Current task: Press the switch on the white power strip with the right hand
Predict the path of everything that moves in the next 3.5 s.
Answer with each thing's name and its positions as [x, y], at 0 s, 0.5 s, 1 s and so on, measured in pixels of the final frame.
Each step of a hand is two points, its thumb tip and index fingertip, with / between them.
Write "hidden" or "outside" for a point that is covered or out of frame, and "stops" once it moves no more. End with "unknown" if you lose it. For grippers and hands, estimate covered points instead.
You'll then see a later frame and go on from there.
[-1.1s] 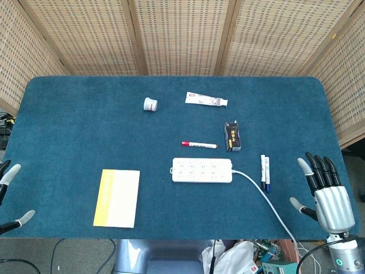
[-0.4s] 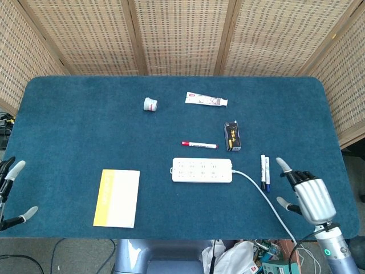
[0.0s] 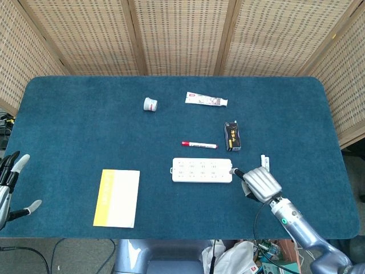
right robot hand: [243, 182]/[230, 172] [232, 179]/[221, 170] [229, 179]/[219, 170] [230, 178]/[220, 169] [230, 177]/[221, 169] [229, 176]/[219, 168] [235, 177]/[226, 158] [245, 179]/[236, 149]

